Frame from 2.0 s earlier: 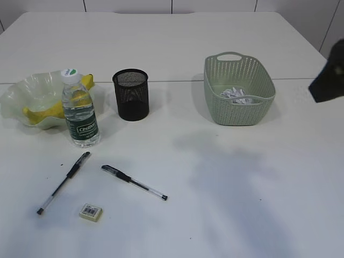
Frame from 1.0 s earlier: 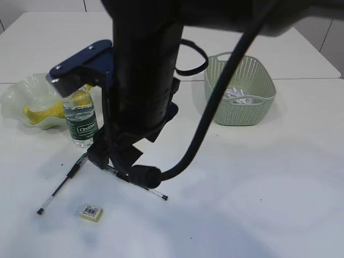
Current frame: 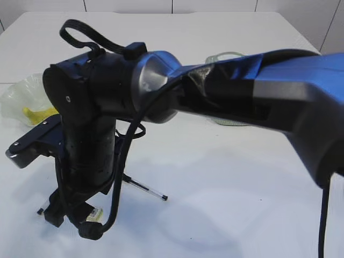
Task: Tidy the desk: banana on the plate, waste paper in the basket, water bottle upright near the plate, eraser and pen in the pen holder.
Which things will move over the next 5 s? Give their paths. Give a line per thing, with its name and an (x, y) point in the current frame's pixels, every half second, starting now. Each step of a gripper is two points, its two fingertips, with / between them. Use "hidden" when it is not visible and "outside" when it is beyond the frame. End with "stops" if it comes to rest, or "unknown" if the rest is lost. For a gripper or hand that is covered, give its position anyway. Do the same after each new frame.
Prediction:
small yellow eraser with barcode label: (91, 212) (91, 212) (87, 212) (84, 213) (84, 215) (84, 215) (84, 215) (84, 215) (84, 215) (88, 215) (91, 207)
robot's right gripper: (79, 215)/(101, 188) (75, 223)/(96, 198) (81, 230)/(101, 205) (67, 204)/(88, 180) (75, 207)/(99, 186) (68, 212)/(97, 194) (68, 206)/(99, 193) (70, 216)/(101, 205) (76, 212)/(96, 206) (81, 210)/(90, 207) (87, 212)/(95, 207)

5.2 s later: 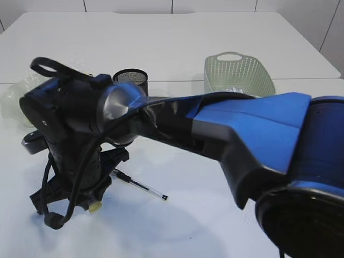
small yellow eraser with barcode label: (93, 202) (111, 144) (155, 99) hidden hidden hidden hidden hidden hidden hidden hidden
robot's right gripper: (87, 198)/(95, 193) (107, 141)/(114, 137) (159, 89)/(165, 87) (152, 67)/(158, 65) (133, 39)/(138, 37) (130, 54)/(135, 53) (124, 57)/(129, 55) (125, 55)/(130, 53) (127, 64)/(132, 62) (132, 66)/(137, 64) (133, 63)/(139, 61)

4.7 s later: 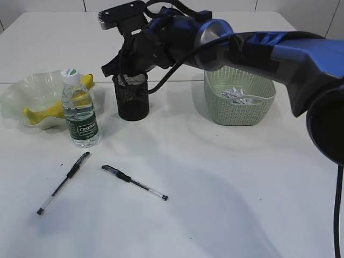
robot's right gripper: (134, 63)/(139, 61) (133, 63)/(139, 60) (129, 60)/(139, 56) (125, 58)/(141, 51) (136, 63)/(153, 58) (141, 69)/(158, 63) (155, 87)/(173, 80) (100, 122)/(119, 109) (110, 154)/(125, 141) (123, 167)/(137, 154) (126, 171)/(140, 160)

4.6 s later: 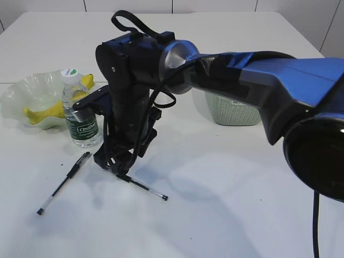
black gel pen with clear barrel: (134, 183) (134, 183) (134, 183) (134, 183) (134, 183) (134, 183) (134, 183) (135, 182) (134, 179) (129, 147) (150, 144)
robot's right gripper: (126, 165)/(139, 153) (126, 175)/(140, 163) (127, 180)/(140, 169) (126, 181)/(140, 169) (126, 181)/(140, 169) (126, 181)/(140, 169) (127, 184)/(140, 172) (131, 180)/(137, 176) (132, 176)/(134, 175) (124, 139)/(126, 137) (137, 127)/(139, 126)

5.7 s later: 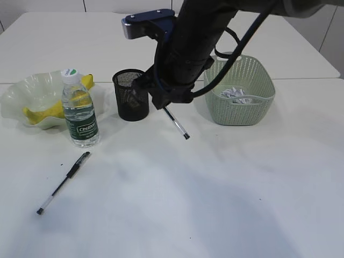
black gel pen with clear barrel: (163, 106) (145, 78) (139, 58) (140, 50) (140, 41) (143, 38) (139, 40) (136, 45) (138, 50) (139, 63) (137, 70)
robot's right gripper: (161, 102)/(163, 101) (147, 76)/(149, 75) (142, 51)/(144, 50) (144, 41)/(146, 41) (145, 42)/(147, 42) (149, 38)/(150, 38) (145, 41)/(147, 41) (141, 43)/(143, 43) (143, 49)/(145, 49) (144, 57)/(145, 57) (143, 62)/(147, 61)

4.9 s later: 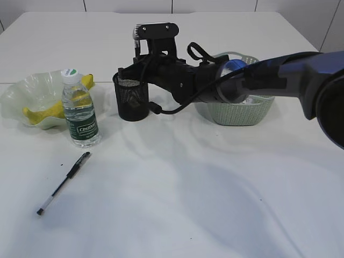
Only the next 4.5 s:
black gel pen with clear barrel: (139, 67) (128, 87) stops
robot's left gripper: outside outside outside outside outside outside outside outside outside/(22, 126) (46, 150)/(65, 156)
robot's right gripper: (143, 62)/(146, 61) (141, 62)/(148, 61) (139, 63)/(146, 62) (140, 63)/(148, 62) (176, 99)/(184, 97) (237, 87)/(246, 84) (268, 145)/(278, 142) (293, 142)/(303, 139) (315, 144)/(326, 142) (318, 144)/(329, 141)

